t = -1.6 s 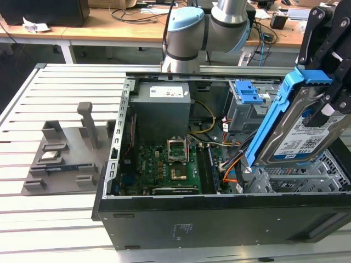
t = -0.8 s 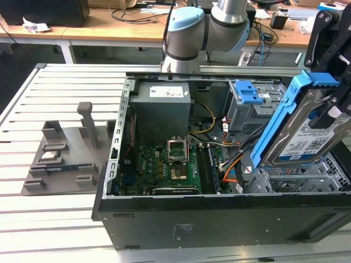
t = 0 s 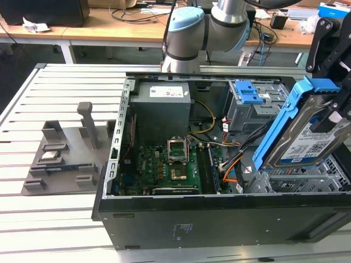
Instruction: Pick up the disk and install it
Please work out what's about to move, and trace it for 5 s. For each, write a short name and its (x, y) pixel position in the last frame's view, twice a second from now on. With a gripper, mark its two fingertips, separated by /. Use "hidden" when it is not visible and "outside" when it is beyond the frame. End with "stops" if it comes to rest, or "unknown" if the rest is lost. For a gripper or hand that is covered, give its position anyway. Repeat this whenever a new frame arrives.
hard disk in blue caddy: (312, 126) (312, 129) (312, 131) (312, 131) (313, 130) (316, 130) (318, 130) (321, 132) (321, 133) (319, 134) (317, 135)
black robot gripper: (319, 131)/(313, 122) (318, 134)/(312, 125) (318, 136)/(312, 128) (318, 136)/(312, 128) (319, 135)/(313, 126) (321, 134)/(315, 125) (324, 134)/(318, 125) (326, 136)/(320, 127) (327, 137)/(321, 128) (324, 138)/(318, 129) (321, 139)/(315, 130)

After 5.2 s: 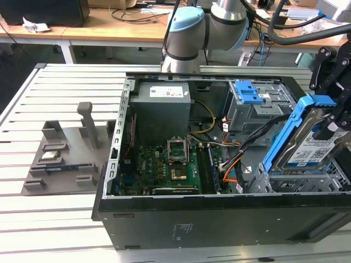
hard disk in blue caddy: (316, 136) (312, 140) (307, 145) (301, 152) (296, 159) (291, 167) (286, 175) (281, 181) stops
black robot gripper: (320, 139)/(314, 130) (317, 143)/(311, 134) (313, 148)/(307, 140) (308, 155)/(302, 146) (306, 157)/(300, 145) (305, 159)/(297, 145) (304, 161)/(294, 144) (302, 162)/(293, 144) (300, 158)/(295, 147) (300, 155)/(297, 150) (304, 155)/(301, 150)

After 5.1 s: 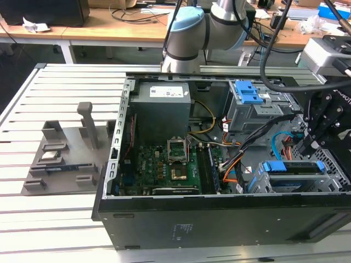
black robot gripper: (304, 155)/(302, 150) (312, 150)/(310, 146) (317, 147)/(315, 143) (318, 146)/(315, 141) (317, 146)/(314, 141) (313, 142)/(310, 137) (307, 135)/(304, 130) (307, 137)/(302, 131) (306, 139)/(300, 131) (305, 141)/(298, 132) (305, 143)/(296, 132)

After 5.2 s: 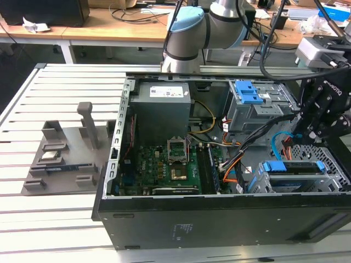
multicolored power cable with black connector: (287, 148) (287, 148) (288, 148) (288, 147) (292, 150) (296, 153) stops
black robot gripper: (304, 144)/(296, 132) (304, 144)/(296, 132) (303, 144)/(296, 135) (299, 142)/(297, 138) (303, 150)/(301, 147) (307, 159)/(304, 155) (307, 162)/(304, 159) stops

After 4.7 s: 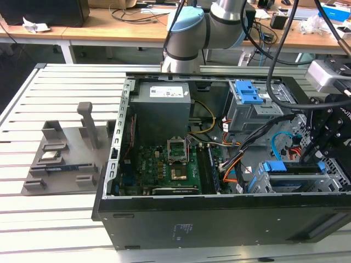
black robot gripper: (306, 163)/(303, 159) (305, 165)/(303, 161) (306, 164)/(303, 160) (307, 161)/(304, 157) (309, 159)/(305, 154) (310, 156)/(307, 151) (312, 153)/(308, 147) (314, 150)/(311, 144) (317, 146)/(314, 141) stops

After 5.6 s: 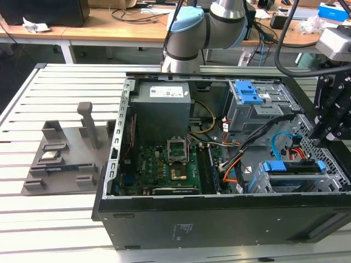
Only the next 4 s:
blue SATA cable: (283, 142) (283, 142) (283, 142) (283, 143) (283, 144) (283, 146) (283, 147) stops
black robot gripper: (320, 147)/(313, 137) (313, 147)/(305, 135) (307, 146)/(298, 134) (302, 146)/(294, 135) (300, 149)/(294, 140) (299, 152)/(295, 146) (298, 155)/(295, 151) (297, 160)/(294, 155) (297, 162)/(294, 158)

